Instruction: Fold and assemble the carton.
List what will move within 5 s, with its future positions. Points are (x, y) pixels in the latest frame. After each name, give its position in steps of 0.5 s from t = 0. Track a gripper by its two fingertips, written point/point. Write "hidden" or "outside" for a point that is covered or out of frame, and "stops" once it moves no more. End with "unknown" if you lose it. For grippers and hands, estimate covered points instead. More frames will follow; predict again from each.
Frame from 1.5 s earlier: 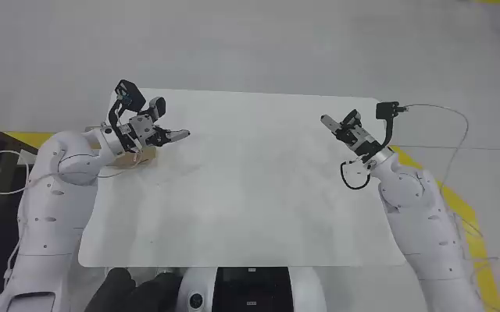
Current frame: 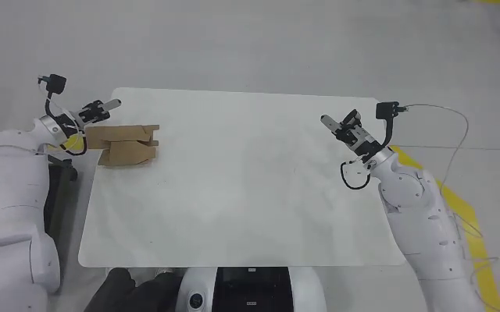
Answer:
brown cardboard carton: (123, 144) (123, 144) (123, 144) (123, 144) (123, 144) (124, 142) (124, 133) (121, 122) (149, 115) (191, 128) (212, 129)
robot's left gripper: (105, 107)/(120, 102) (105, 108)/(119, 102) (73, 123)/(83, 108) (61, 138)/(75, 116) (80, 150)/(90, 123) (86, 146)/(92, 125) (87, 129)/(87, 129) (72, 107)/(72, 107) (112, 79)/(112, 79) (169, 89)/(169, 89) (190, 85)/(190, 85)

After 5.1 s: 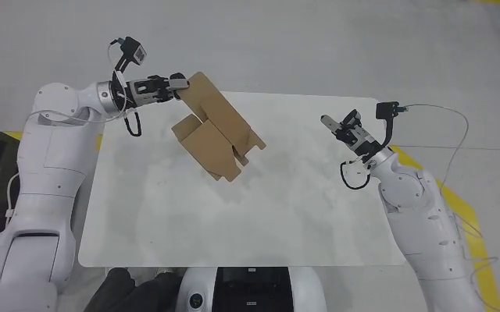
robot's right gripper: (322, 119)/(344, 114) (322, 119)/(344, 114) (313, 124)/(333, 120) (287, 145)/(284, 148) (273, 156)/(263, 162) (260, 172)/(246, 177) (256, 175)/(237, 174) (248, 173)/(232, 172) (237, 167)/(227, 169) (228, 163)/(222, 167) (227, 162)/(227, 162)

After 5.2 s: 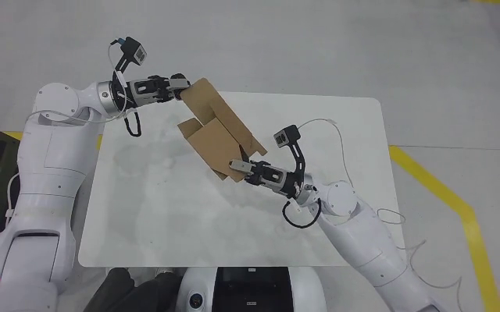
brown cardboard carton: (218, 132) (234, 151) (236, 169) (236, 170) (235, 171) (233, 171) (232, 172) (230, 172) (226, 172) (225, 167) (216, 161)
robot's left gripper: (191, 84)/(190, 83) (172, 93)/(172, 83) (192, 135)/(192, 146) (196, 149)/(199, 160) (200, 162)/(201, 165) (205, 170)/(203, 169) (204, 170)/(200, 167) (208, 173)/(202, 167) (208, 169)/(200, 159) (211, 169)/(200, 156) (214, 166)/(209, 160)
robot's right gripper: (230, 163)/(230, 163) (247, 175)/(247, 176) (255, 190)/(255, 190) (255, 190)/(255, 190) (250, 189)/(250, 189) (244, 185)/(244, 186) (242, 186)/(242, 186) (240, 181)/(239, 181) (237, 185)/(237, 185) (238, 178)/(238, 178) (239, 177)/(239, 177)

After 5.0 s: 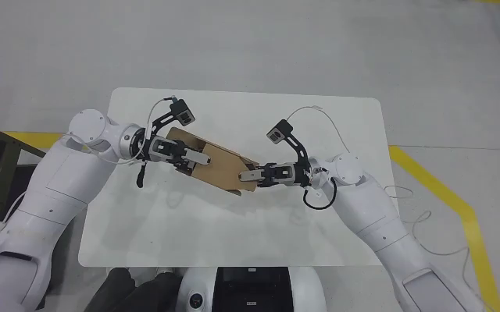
brown cardboard carton: (216, 161) (215, 162) (214, 160) (215, 158) (214, 159) (212, 155) (213, 156) (214, 157) (211, 151) (214, 154) (217, 162)
robot's left gripper: (214, 166)/(209, 160) (214, 167)/(214, 166) (206, 153)/(206, 153) (214, 162)/(214, 161) (220, 163)/(220, 163) (214, 157)/(214, 157) (212, 159)/(212, 159) (215, 160)/(215, 160) (210, 153)/(210, 152) (213, 156)/(213, 156) (217, 164)/(217, 163)
robot's right gripper: (239, 177)/(239, 177) (239, 177)/(238, 177) (256, 166)/(243, 171) (270, 166)/(243, 170) (266, 166)/(232, 171) (273, 162)/(239, 165) (292, 152)/(258, 152) (273, 158)/(243, 162) (268, 161)/(239, 167) (264, 155)/(237, 160) (275, 148)/(246, 152)

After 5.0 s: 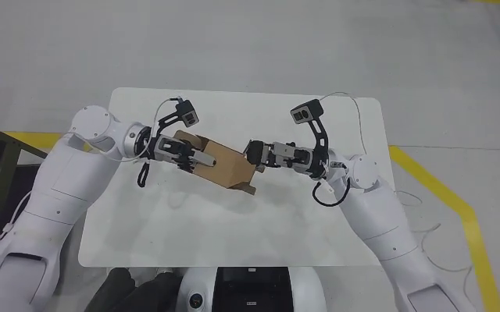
brown cardboard carton: (217, 162) (221, 172) (217, 160) (214, 145) (215, 143) (214, 141) (210, 135) (215, 136) (220, 143) (221, 146) (220, 147)
robot's left gripper: (217, 164)/(217, 163) (220, 172)/(220, 172) (214, 161)/(214, 161) (212, 146)/(211, 146) (214, 139)/(214, 139) (211, 140)/(211, 140) (198, 129)/(198, 129) (202, 130)/(201, 130) (214, 140)/(214, 140) (218, 145)/(218, 145) (218, 144)/(218, 144)
robot's right gripper: (275, 148)/(246, 152) (269, 153)/(244, 155) (282, 144)/(252, 147) (271, 162)/(239, 167) (251, 183)/(220, 187) (244, 183)/(216, 182) (289, 162)/(261, 163) (266, 157)/(252, 167) (255, 159)/(243, 168) (247, 161)/(237, 169) (238, 161)/(232, 167)

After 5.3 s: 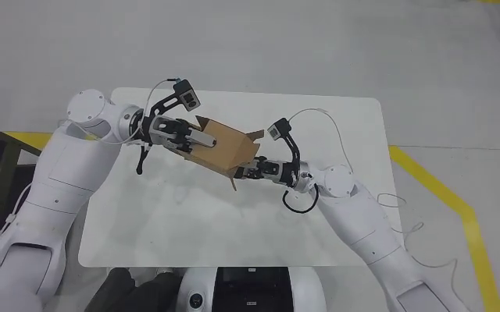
brown cardboard carton: (220, 147) (221, 143) (222, 138) (223, 145) (223, 149) (223, 152) stops
robot's left gripper: (217, 144)/(217, 144) (214, 136)/(213, 136) (223, 126)/(223, 125) (223, 142)/(223, 141) (224, 146)/(224, 146) (223, 145)/(223, 144) (224, 153)/(224, 153) (222, 150)/(222, 150) (222, 156)/(222, 155) (222, 151)/(222, 150) (221, 146)/(221, 146)
robot's right gripper: (238, 160)/(232, 166) (255, 163)/(241, 165) (264, 191)/(232, 186) (278, 172)/(246, 164) (269, 172)/(237, 166) (303, 159)/(264, 148) (316, 139)/(275, 136) (311, 154)/(262, 156) (314, 138)/(270, 139) (304, 149)/(258, 153) (290, 153)/(246, 160)

